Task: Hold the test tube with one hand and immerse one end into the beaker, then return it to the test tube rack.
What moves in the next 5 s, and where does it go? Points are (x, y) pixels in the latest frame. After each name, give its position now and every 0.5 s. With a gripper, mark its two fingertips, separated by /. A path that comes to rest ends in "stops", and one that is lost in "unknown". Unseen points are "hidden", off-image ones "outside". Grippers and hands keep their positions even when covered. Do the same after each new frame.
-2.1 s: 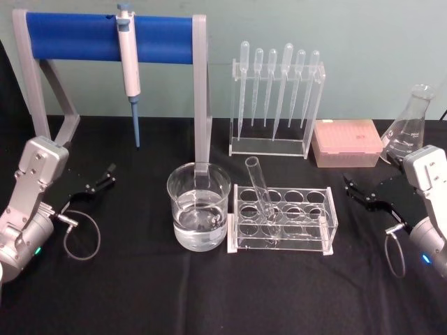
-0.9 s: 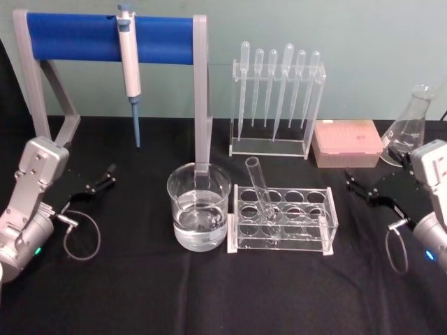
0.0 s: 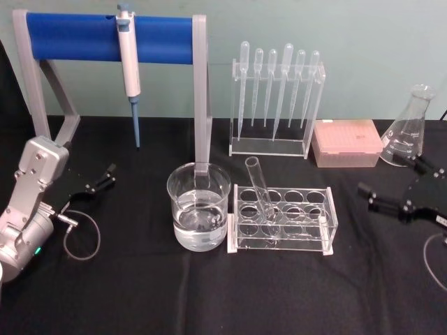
glass test tube: (263, 200) (263, 200) (263, 200) (263, 200) (263, 200) (263, 200) (263, 200) (263, 200) (263, 199) (266, 190) (272, 175)
robot's right gripper: (362, 190)/(395, 159) (344, 222)/(366, 183) (329, 225)/(347, 185) (296, 233)/(312, 191) (262, 230)/(278, 190) (253, 214)/(269, 177) (248, 199)/(265, 163) (247, 197)/(263, 161) (250, 189)/(260, 168) (254, 183)/(258, 174) (263, 167)/(268, 159)

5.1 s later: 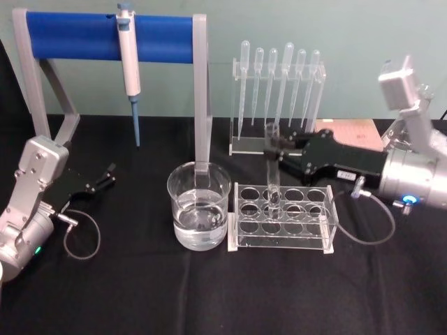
glass test tube: (273, 171) (279, 138) (275, 130) stops
robot's right gripper: (268, 155)/(273, 147) (277, 120)/(282, 113) (272, 111)/(278, 103) stops

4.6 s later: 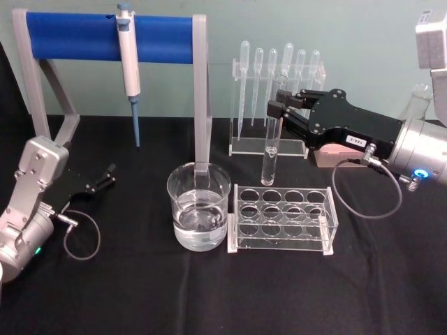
glass test tube: (274, 130) (274, 130) (274, 130) (274, 130) (274, 130) (274, 130) (259, 121) (226, 124) (201, 142) (198, 166) (198, 177)
robot's right gripper: (272, 111)/(278, 103) (272, 111)/(278, 103) (272, 111)/(278, 103) (272, 111)/(278, 103) (272, 111)/(278, 103) (272, 111)/(278, 103) (264, 107)/(270, 98) (212, 91)/(218, 81) (198, 127)/(204, 118) (192, 155)/(197, 147) (191, 160)/(197, 151)

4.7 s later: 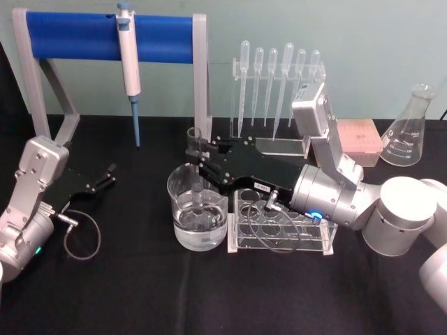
robot's right gripper: (190, 158)/(196, 149) (195, 162)/(202, 154) stops

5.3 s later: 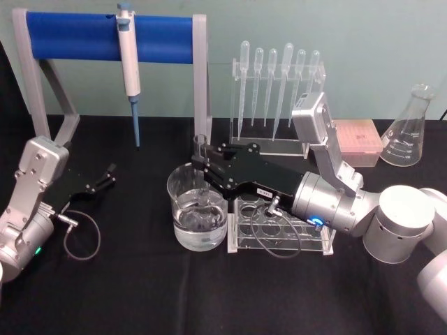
glass test tube: (203, 181) (203, 181) (203, 181) (204, 164) (216, 117) (272, 117) (294, 149) (291, 163) (285, 172) (281, 181) (280, 189)
robot's right gripper: (196, 164)/(202, 155) (196, 164)/(202, 155) (196, 164)/(202, 155) (198, 152)/(204, 144) (210, 98)/(217, 88) (270, 91)/(277, 81) (298, 136)/(304, 126) (290, 151)/(297, 142) (283, 157)/(289, 148) (278, 169)/(284, 160) (277, 171)/(284, 161)

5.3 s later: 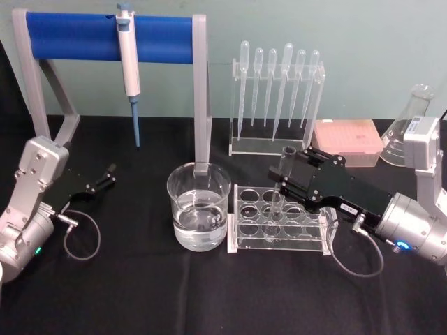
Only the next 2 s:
robot's right gripper: (272, 174)/(286, 156) (275, 161)/(304, 127) (342, 120)/(385, 108) (354, 146)/(399, 139) (350, 147)/(395, 139)

